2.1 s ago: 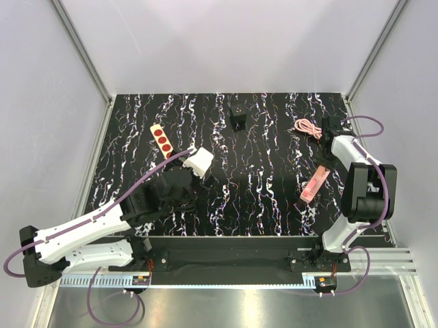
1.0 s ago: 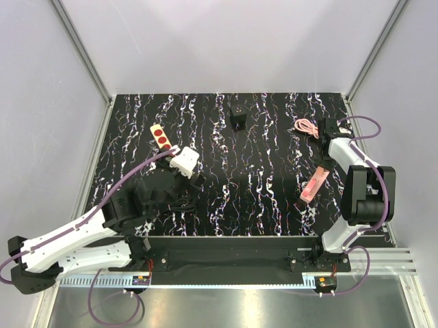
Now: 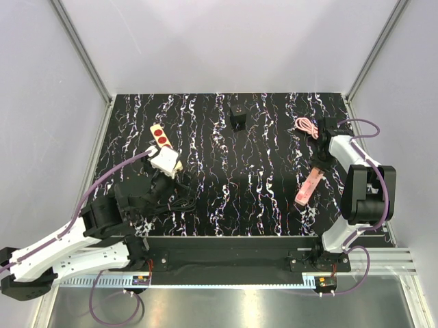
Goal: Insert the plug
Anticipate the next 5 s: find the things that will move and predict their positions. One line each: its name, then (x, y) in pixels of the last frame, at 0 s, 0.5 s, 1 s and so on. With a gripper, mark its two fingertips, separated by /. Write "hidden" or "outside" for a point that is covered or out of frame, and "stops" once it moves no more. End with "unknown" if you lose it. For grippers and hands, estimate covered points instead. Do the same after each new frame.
small pink plug: hidden hidden hidden (348, 202) (348, 202) (348, 201) (349, 193) (344, 173) (283, 150) (255, 168) (242, 187)
left gripper: (192, 178)/(187, 192) (193, 176)/(186, 191) (193, 175)/(186, 190) (193, 175)/(187, 190) (198, 177)/(191, 192) (200, 177)/(193, 192) (202, 177)/(195, 192) (208, 179)/(200, 190) (214, 166)/(203, 154) (213, 159)/(201, 142) (201, 156)/(188, 138)
right gripper: (313, 167)/(325, 173) (306, 176)/(321, 185) (307, 175)/(325, 184) (336, 170)/(347, 187) (341, 179)/(352, 194) (342, 188)/(354, 198) (344, 184)/(356, 193) (339, 166)/(351, 174) (278, 149)/(290, 151) (250, 167)/(260, 167) (237, 187)/(246, 184)

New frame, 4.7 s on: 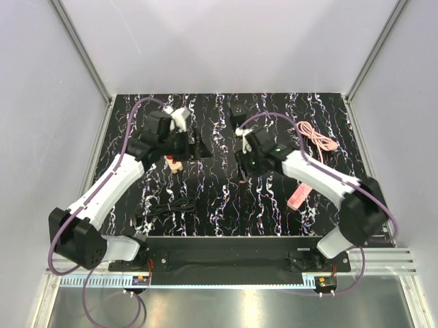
small pink plug: (244, 178) (240, 195) (240, 194) (240, 193) (236, 191) (230, 188) (232, 186) (235, 184) (234, 171) (233, 159) (232, 155)
left gripper: (213, 156)/(201, 139) (190, 156)/(176, 137) (192, 158)/(177, 139) (192, 161)/(178, 140) (202, 169)/(189, 148) (223, 182)/(212, 161) (229, 184)/(220, 167) (231, 185)/(226, 173) (232, 172)/(228, 164) (232, 159)/(229, 155) (231, 156)/(228, 151)
right gripper: (240, 177)/(248, 176) (235, 196)/(244, 191) (235, 199)/(244, 192) (235, 198)/(243, 191) (237, 198)/(234, 184) (235, 194)/(230, 182) (236, 197)/(230, 181) (237, 203)/(231, 181) (233, 191)/(238, 173) (229, 178)/(243, 166) (228, 168)/(240, 160)

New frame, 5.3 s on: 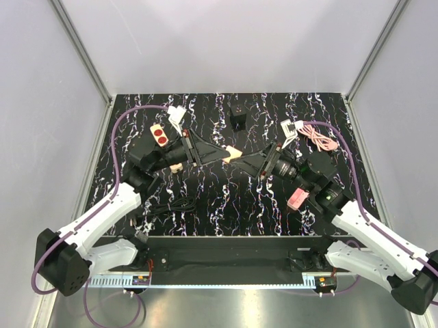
small pink plug: (232, 154) (232, 154) (284, 157) (308, 162) (314, 167) (316, 172) (315, 173) (314, 175) (312, 176) stops
left gripper: (231, 156)/(228, 151) (230, 154)/(227, 150) (217, 159)/(203, 145) (211, 166)/(196, 147) (210, 173)/(197, 154) stops
right gripper: (231, 162)/(241, 156) (229, 157)/(237, 152) (280, 155)/(289, 157) (304, 158)/(314, 164) (311, 162)/(321, 168) (313, 167)/(323, 172) (312, 169)/(322, 174) (311, 170)/(321, 175) (309, 171)/(319, 177) (309, 172)/(318, 177) (307, 167)/(324, 176)

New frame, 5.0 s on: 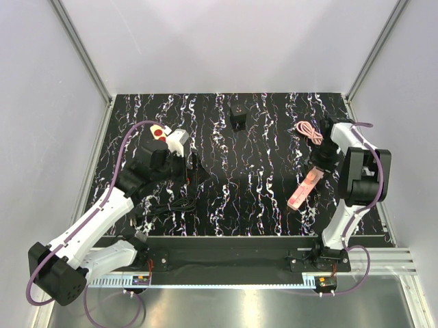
black cube plug adapter: (238, 120) (238, 120) (238, 120) (238, 120) (238, 120) (234, 118) (227, 112) (216, 124) (206, 131) (208, 149) (211, 159)
left gripper: (210, 176)/(197, 157) (208, 178)/(196, 158) (200, 174)/(188, 159) (196, 172)/(184, 158) (195, 171)/(184, 157) (194, 168)/(183, 156) (194, 145)/(177, 139) (203, 143)/(194, 134) (205, 139)/(196, 130) (208, 156)/(200, 145) (209, 165)/(203, 153)
right gripper: (307, 167)/(324, 176) (312, 138)/(334, 155) (266, 123)/(278, 127) (235, 114)/(248, 115) (232, 120)/(247, 120) (228, 120)/(242, 119) (226, 118)/(235, 106) (218, 133)/(227, 117) (207, 140)/(219, 123) (211, 156)/(219, 139) (214, 167)/(221, 150)

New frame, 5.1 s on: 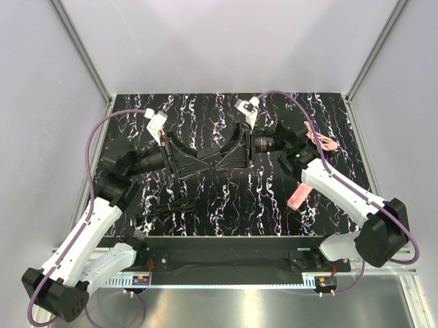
black cube plug adapter: (211, 161) (212, 158) (212, 153) (209, 149) (177, 128) (160, 136) (164, 143) (167, 149) stops
left gripper: (209, 167)/(203, 154) (211, 162)/(203, 152) (212, 158)/(204, 147) (210, 155)/(205, 144) (177, 137)/(185, 123) (156, 142)/(169, 134) (159, 147)/(171, 139) (161, 152)/(174, 145) stops
right gripper: (215, 168)/(221, 152) (215, 164)/(222, 149) (215, 159)/(223, 144) (220, 160)/(228, 146) (246, 180)/(247, 165) (241, 188)/(244, 176) (237, 187)/(242, 181) stops

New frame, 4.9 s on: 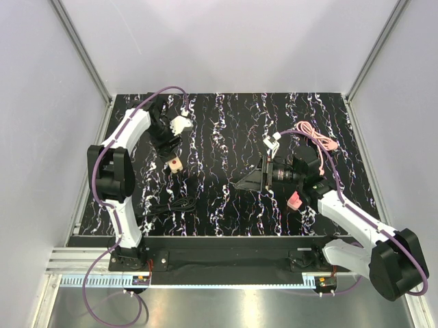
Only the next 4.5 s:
left gripper: (162, 154)/(175, 148) (162, 154)/(175, 148) (162, 154)/(176, 148) (163, 155)/(177, 148) (163, 155)/(177, 148) (163, 155)/(177, 148) (164, 156)/(178, 149) (164, 156)/(179, 149) (163, 156)/(181, 150) (164, 148)/(183, 141)

